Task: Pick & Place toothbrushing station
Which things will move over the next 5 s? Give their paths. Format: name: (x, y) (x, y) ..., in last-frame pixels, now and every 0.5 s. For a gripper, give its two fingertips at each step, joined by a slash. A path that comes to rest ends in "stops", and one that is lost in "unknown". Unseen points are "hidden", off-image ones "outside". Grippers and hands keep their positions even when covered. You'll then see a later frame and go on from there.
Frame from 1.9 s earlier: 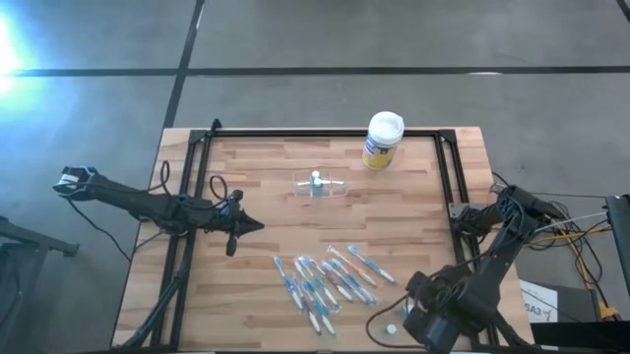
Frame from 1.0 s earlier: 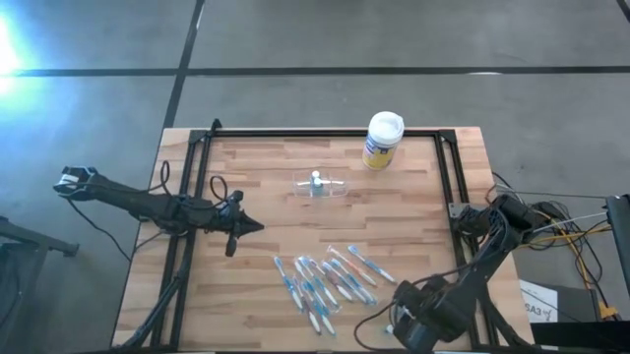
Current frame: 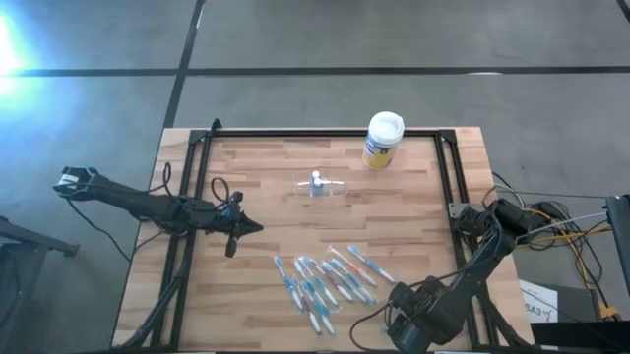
teal bottle with white cap: hidden hidden hidden hidden hidden (389, 265) (396, 262) (391, 245) (382, 225) (373, 205) hidden
robot's right gripper: (404, 318)/(414, 304) (405, 316)/(414, 305) (406, 315)/(412, 307) (406, 314)/(408, 308) (399, 293)/(400, 287) (402, 267)/(401, 260) (409, 264)/(408, 257) (410, 263)/(408, 257) (400, 249)/(399, 243) (376, 207)/(378, 201) (341, 174)/(343, 170)

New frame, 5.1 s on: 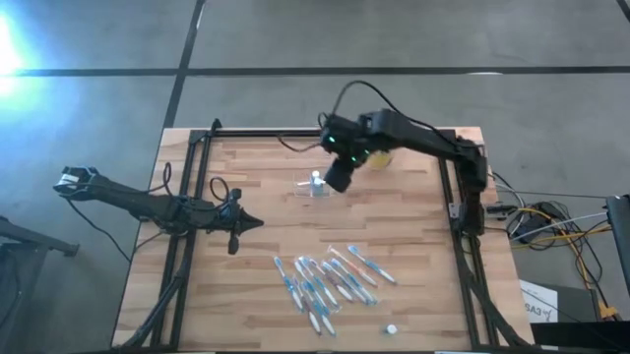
robot's right gripper: (337, 169)/(340, 165) (330, 164)/(333, 160) (325, 166)/(328, 162) (324, 171)/(327, 168) (324, 175)/(327, 172) (324, 177)/(327, 174) (322, 177)/(326, 172) (322, 178)/(328, 170) (321, 173)/(327, 165) (333, 153)/(339, 141) (411, 191)/(411, 189)

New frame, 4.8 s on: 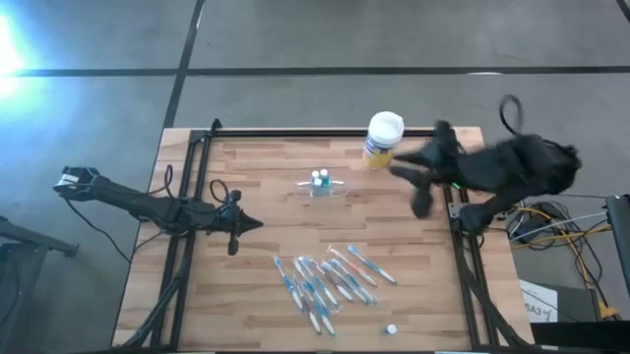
robot's right gripper: (390, 169)/(392, 162) (414, 217)/(414, 216) (424, 262)/(424, 262) (410, 232)/(410, 232) (403, 238)/(402, 238) (402, 242)/(402, 242) (384, 255)/(384, 255) (381, 301)/(381, 299) (388, 340)/(382, 324) (390, 341)/(384, 325) (393, 341)/(387, 325)

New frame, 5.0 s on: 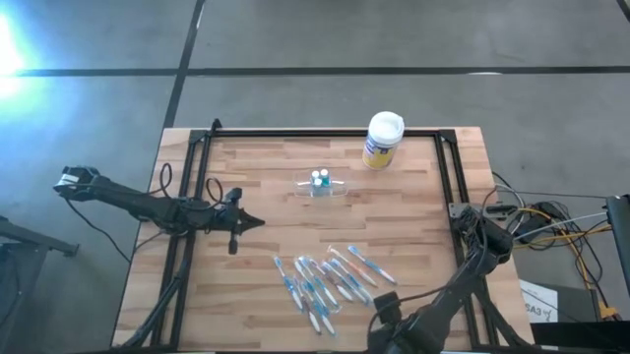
teal bottle with white cap: hidden hidden hidden (363, 332) (380, 270) (396, 232) (393, 233) (383, 225) (363, 206) (343, 186) hidden
robot's right gripper: (393, 341)/(387, 325) (392, 339)/(388, 328) (391, 335)/(388, 329) (371, 335)/(367, 328) (393, 272)/(391, 264) (407, 234)/(406, 227) (402, 237)/(401, 231) (400, 230)/(399, 224) (381, 204)/(382, 199) (345, 188)/(347, 183) (330, 178)/(333, 173)

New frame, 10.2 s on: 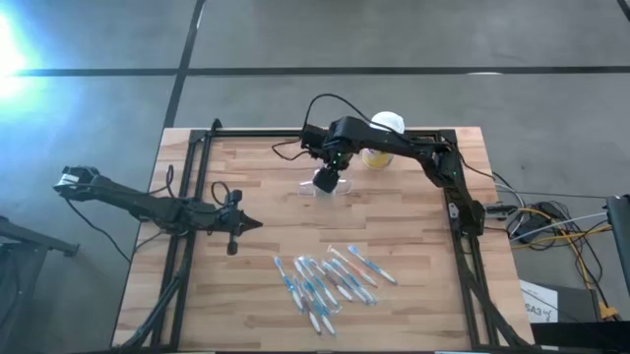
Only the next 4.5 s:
robot's left gripper: (263, 224)/(263, 225) (263, 224)/(263, 225) (263, 224)/(263, 224) (264, 221)/(264, 221) (265, 215)/(265, 216) (265, 213)/(265, 213) (264, 208)/(264, 209) (264, 206)/(264, 206) (268, 218)/(268, 218) (266, 239)/(267, 240)
robot's right gripper: (330, 177)/(337, 166) (304, 162)/(307, 149) (373, 172)/(373, 172) (391, 184)/(391, 184) (387, 208)/(386, 208) (394, 218)/(394, 218) (409, 228)/(408, 228) (404, 206)/(404, 206) stops

